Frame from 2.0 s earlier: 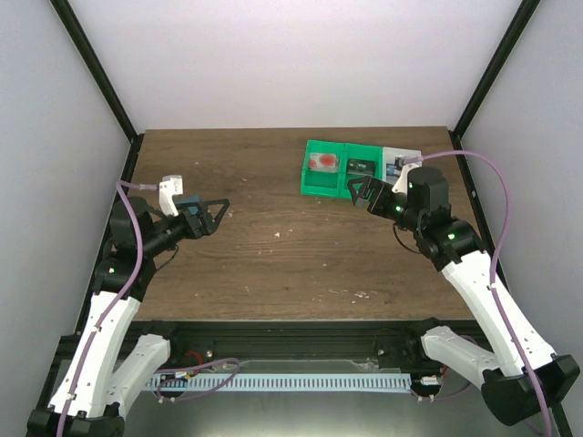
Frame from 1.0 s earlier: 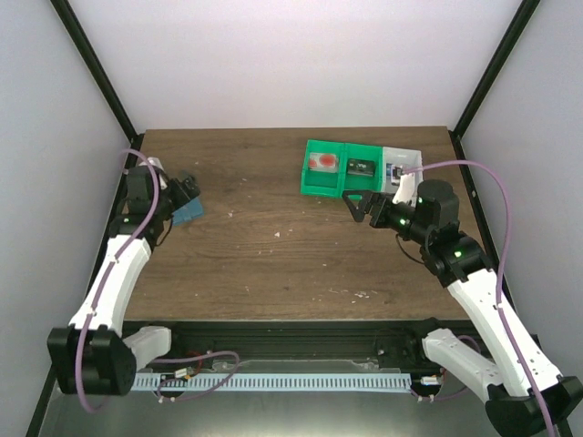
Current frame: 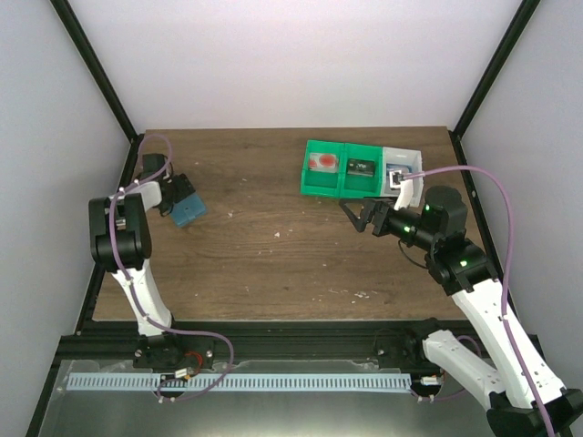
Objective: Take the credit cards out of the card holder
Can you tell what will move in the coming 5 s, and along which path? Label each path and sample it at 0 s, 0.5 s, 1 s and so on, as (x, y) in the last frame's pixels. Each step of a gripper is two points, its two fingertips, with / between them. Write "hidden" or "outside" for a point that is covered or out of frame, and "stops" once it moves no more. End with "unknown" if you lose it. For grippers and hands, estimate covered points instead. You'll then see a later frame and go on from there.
blue card holder: (188, 209) (197, 214) (228, 220) (239, 224) (260, 244) (278, 267) (283, 275) (287, 282) stops
robot's left gripper: (169, 199)/(188, 186) (189, 204)/(201, 195) (216, 215)/(223, 210) (227, 214)/(229, 213) (254, 239)/(255, 238) (272, 267)/(275, 265) (270, 279)/(273, 276) stops
robot's right gripper: (342, 201)/(364, 199) (340, 203)/(363, 202) (340, 206)/(362, 205) (340, 208)/(363, 207) (338, 223)/(356, 225) (314, 255)/(326, 257) (290, 273)/(299, 272) (282, 273)/(289, 271) (285, 278)/(293, 276) stops

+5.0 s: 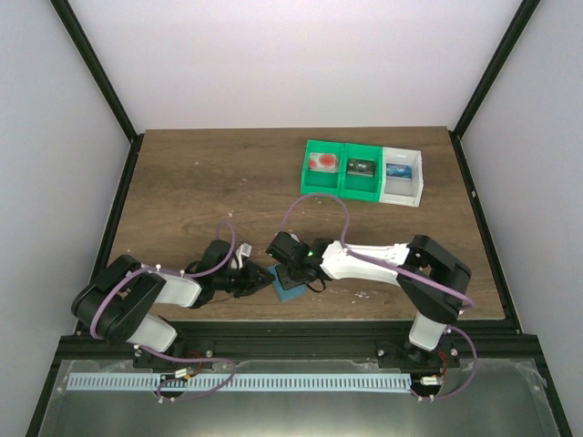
robot's left gripper: (272, 280)/(275, 277) (271, 280)/(275, 277) (263, 267)/(274, 261) (261, 276)/(272, 269) (261, 278)/(271, 272) (258, 282)/(268, 277) (261, 282)/(269, 277) (265, 282)/(272, 277) (273, 279)/(274, 278) (269, 278)/(270, 277) (264, 279)/(266, 278)
robot's right gripper: (288, 276)/(290, 275) (288, 269)/(289, 269) (286, 263)/(286, 263) (282, 262)/(283, 262) (284, 261)/(284, 261) (317, 258)/(317, 258) (327, 269)/(327, 269) (332, 278)/(332, 278) (326, 276)/(329, 276) (307, 259)/(322, 259) (279, 278)/(295, 277)

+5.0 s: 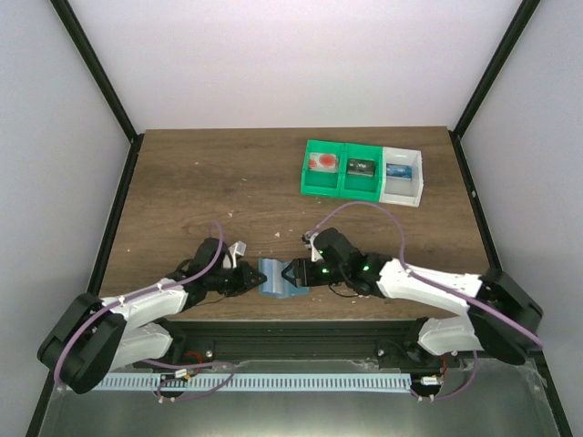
robot's right gripper: (282, 274)/(297, 273) (272, 285)/(287, 283) (274, 286)/(286, 285) (281, 285)/(291, 284) (277, 282)/(294, 280) (273, 284)/(292, 282) (271, 286)/(293, 283) (275, 286)/(295, 284) (286, 281)/(307, 278) (284, 267)/(305, 264) (273, 283)/(294, 280)

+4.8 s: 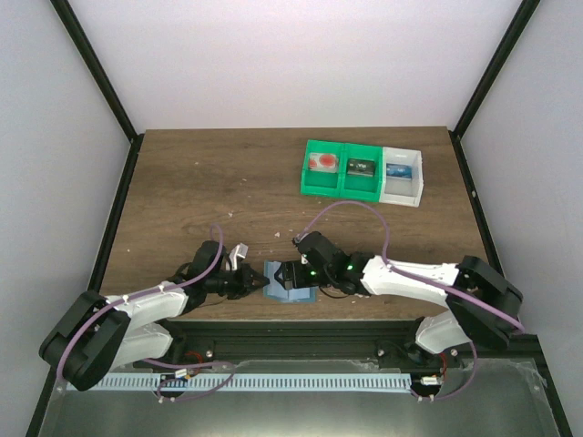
robot's right gripper: (275, 277)/(296, 274) (271, 285)/(292, 282) (281, 281)/(301, 278) (279, 270)/(299, 269) (270, 283)/(290, 281) (272, 286)/(287, 284) (278, 283)/(292, 282) (284, 276)/(299, 274) (271, 284)/(287, 281) (270, 288)/(285, 285) (278, 288)/(293, 286)

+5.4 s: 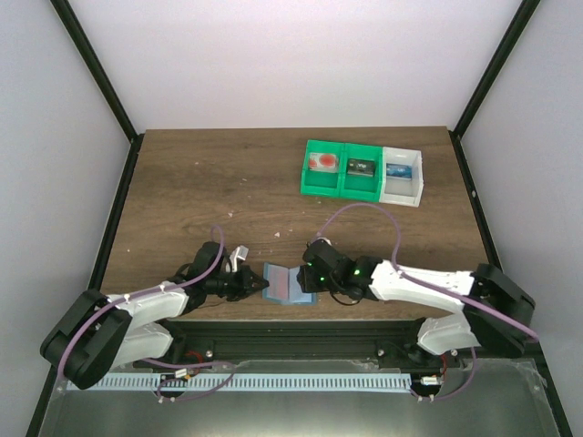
robot's left gripper: (268, 284)/(268, 284) (268, 284)/(269, 284) (269, 284)/(269, 284) (269, 284)/(269, 284) (269, 284)/(269, 284) (269, 284)/(269, 284) (270, 284)/(270, 284) (260, 275)/(267, 271) (267, 281)/(267, 281) (266, 287)/(266, 287) (266, 289)/(266, 289)
robot's right gripper: (297, 278)/(312, 276) (277, 284)/(295, 281) (271, 291)/(290, 289) (272, 290)/(288, 289) (281, 288)/(298, 286) (300, 279)/(317, 278) (280, 278)/(290, 277) (288, 286)/(294, 286) (288, 288)/(292, 288) stops

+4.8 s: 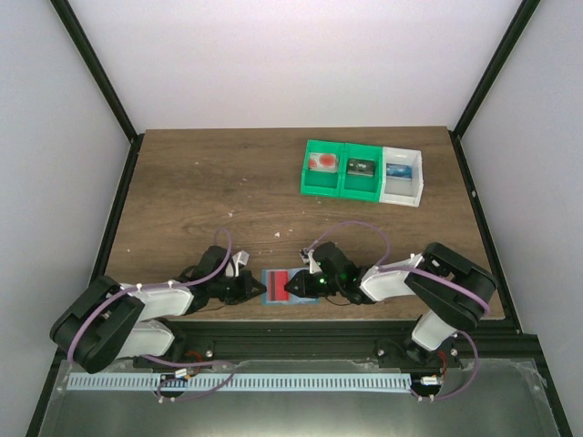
red credit card with black stripe: (280, 286) (280, 285) (281, 285) (280, 284) (280, 284) (280, 284) (287, 284) (298, 269) (301, 239) (290, 226) (284, 237)
robot's left gripper: (266, 289)/(266, 289) (266, 289)/(266, 289) (265, 289)/(265, 289) (270, 281)/(270, 281) (269, 286)/(269, 286) (269, 286)/(269, 286) (270, 286)/(270, 286) (269, 282)/(273, 280) (275, 242)/(286, 237) (273, 234)/(278, 222) (273, 244)/(274, 233)
robot's right gripper: (286, 287)/(289, 288) (290, 286)/(290, 286) (292, 285)/(295, 286) (289, 286)/(293, 287) (286, 287)/(290, 287) (288, 287)/(288, 287) (295, 288)/(295, 288) (305, 279)/(305, 279) (308, 239)/(308, 239) (301, 235)/(301, 235) (296, 241)/(296, 241)

